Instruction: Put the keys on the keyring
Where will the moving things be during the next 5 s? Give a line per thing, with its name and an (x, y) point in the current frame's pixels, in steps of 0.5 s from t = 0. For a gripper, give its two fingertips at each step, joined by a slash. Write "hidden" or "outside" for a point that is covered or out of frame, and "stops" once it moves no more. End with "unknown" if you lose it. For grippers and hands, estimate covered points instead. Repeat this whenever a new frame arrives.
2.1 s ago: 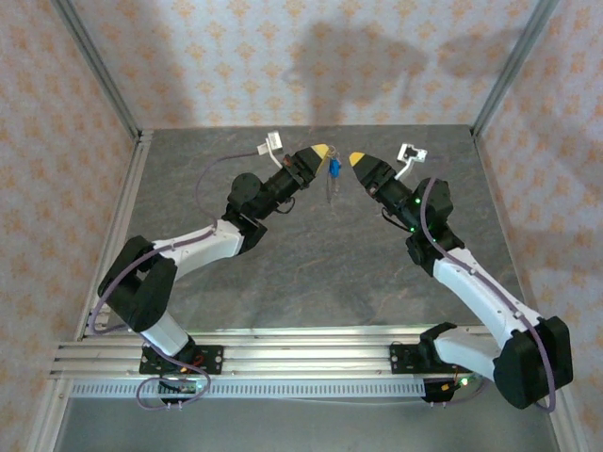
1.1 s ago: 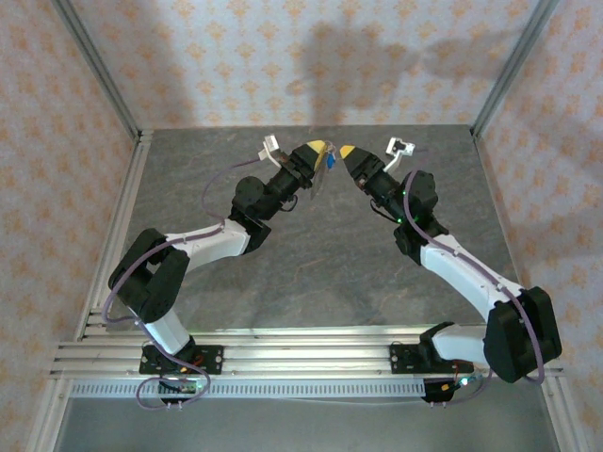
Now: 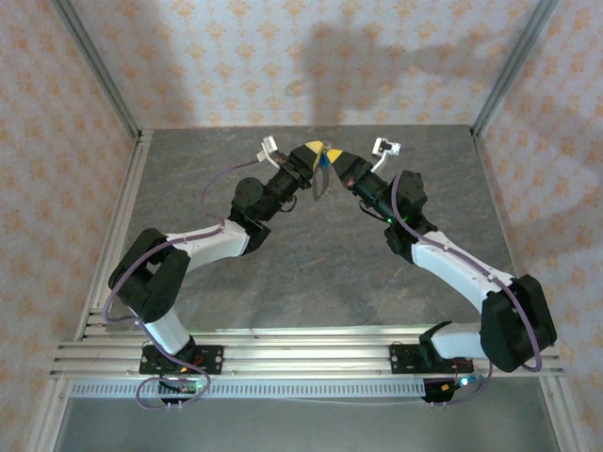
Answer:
robot's left gripper: (320, 144)/(320, 144) (319, 143)/(319, 143) (315, 141)/(315, 141) (311, 140)/(311, 140) (316, 145)/(316, 144) (317, 146)/(317, 146) (317, 146)/(317, 146) (317, 146)/(317, 146) (317, 146)/(317, 146) (310, 140)/(317, 135) (304, 137)/(317, 138)
robot's right gripper: (331, 152)/(331, 153) (326, 155)/(326, 156) (321, 154)/(321, 154) (312, 153)/(312, 153) (323, 164)/(326, 169) (346, 155)/(350, 160) (324, 148)/(326, 152) (322, 148)/(324, 151) (324, 149)/(324, 149) (331, 142)/(331, 142) (337, 149)/(337, 149)

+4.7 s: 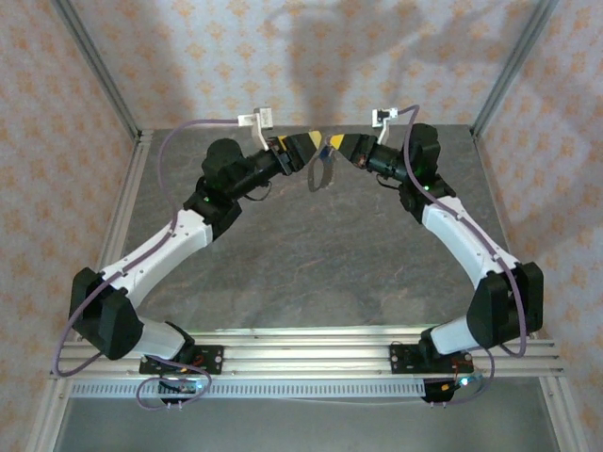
large metal keyring: (321, 169) (330, 179) (327, 182) (328, 181) (320, 182) (326, 183) (336, 182) (327, 167) (337, 169) (338, 175) (336, 177)
blue-headed key: (326, 156) (332, 169) (333, 172) (330, 171) (329, 169) (332, 169) (339, 173) (331, 162) (334, 160) (341, 165) (343, 167)
robot's left gripper: (305, 135)/(318, 134) (315, 147)/(321, 148) (323, 150)/(327, 152) (326, 154)/(330, 155) (329, 154)/(330, 154) (330, 154)/(330, 154) (330, 158)/(330, 158) (324, 142)/(324, 142) (327, 142)/(327, 142) (330, 146)/(330, 146) (333, 149)/(333, 149)
robot's right gripper: (333, 141)/(333, 141) (336, 156)/(336, 156) (335, 159)/(335, 159) (334, 158)/(334, 158) (334, 156)/(334, 156) (335, 155)/(335, 155) (340, 147)/(342, 150) (358, 157)/(362, 161) (359, 153)/(364, 157) (352, 133)/(355, 136) (339, 139)/(341, 140)

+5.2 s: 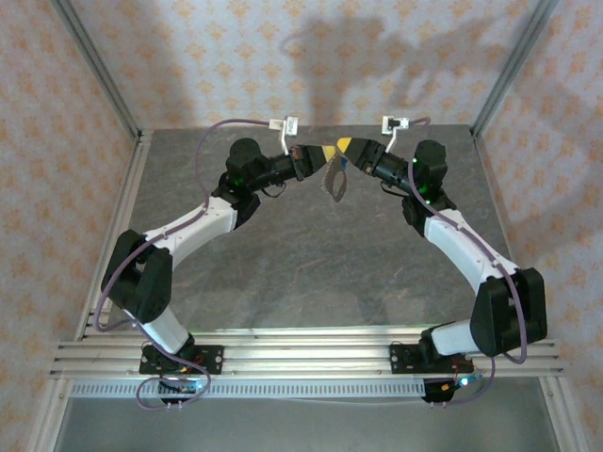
large metal keyring: (334, 177) (335, 179) (334, 178) (335, 175) (335, 177) (335, 178) (337, 175) (338, 170) (337, 169) (335, 167) (332, 164)
blue-headed key: (343, 168) (340, 171) (339, 173) (341, 171) (341, 171) (339, 171) (340, 169) (342, 165) (343, 162) (336, 162) (328, 162)
robot's right gripper: (339, 142)/(341, 143) (340, 147)/(340, 147) (341, 149)/(341, 149) (342, 145)/(342, 145) (342, 145)/(342, 145) (342, 146)/(342, 146) (363, 147)/(366, 149) (355, 177)/(362, 178) (347, 169)/(354, 170) (339, 161)/(339, 161) (332, 168)/(332, 168)

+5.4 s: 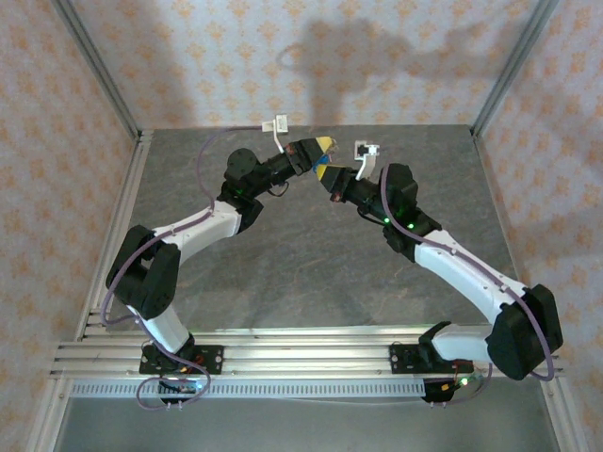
large metal keyring: (330, 162) (326, 168) (330, 167) (325, 161) (322, 159) stops
blue-headed key: (321, 163) (328, 160) (328, 159) (326, 156) (324, 154) stops
robot's left gripper: (329, 139)/(329, 139) (329, 136)/(329, 136) (328, 133)/(328, 133) (326, 129)/(326, 129) (325, 127)/(325, 127) (325, 128)/(325, 128) (320, 124)/(320, 124) (325, 127)/(325, 127) stops
robot's right gripper: (319, 169)/(319, 169) (341, 177)/(349, 178) (347, 160)/(353, 162) (339, 142)/(342, 144) (336, 140)/(338, 142) (332, 140)/(333, 141) (324, 138)/(324, 138) (347, 149)/(348, 150) (343, 134)/(345, 136) (330, 133)/(332, 136) (339, 129)/(341, 131)

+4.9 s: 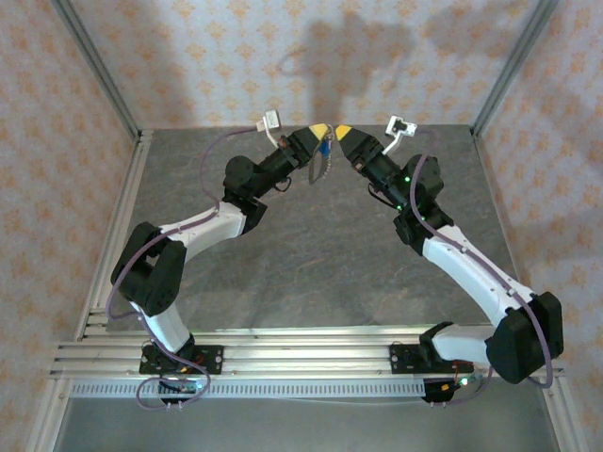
robot's right gripper: (339, 128)/(342, 131) (332, 128)/(335, 131) (330, 126)/(330, 126) (333, 128)/(333, 128) (334, 122)/(334, 122) (333, 127)/(333, 127) (332, 128)/(332, 128) (339, 131)/(344, 133) (347, 134)/(351, 137) (341, 126)/(342, 129) (332, 130)/(332, 131)

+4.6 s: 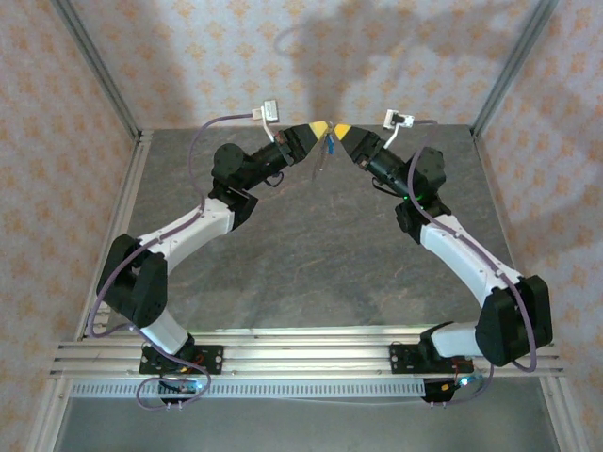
large metal keyring: (320, 156) (321, 156) (320, 153) (316, 153) (318, 153) (314, 143) (314, 145) (315, 147) (316, 149) stops
robot's left gripper: (325, 124)/(325, 124) (323, 122)/(323, 122) (323, 121)/(323, 121) (323, 121)/(323, 121) (323, 121)/(323, 121) (322, 120)/(322, 120) (314, 113)/(314, 113) (320, 117)/(320, 117) stops
robot's right gripper: (337, 128)/(339, 130) (331, 131)/(331, 131) (327, 167)/(327, 168) (343, 152)/(348, 152) (323, 144)/(329, 144) (323, 145)/(323, 145) (307, 145)/(307, 145) (311, 153)/(316, 152) (341, 149)/(346, 148) (336, 128)/(340, 132) (331, 122)/(335, 126)

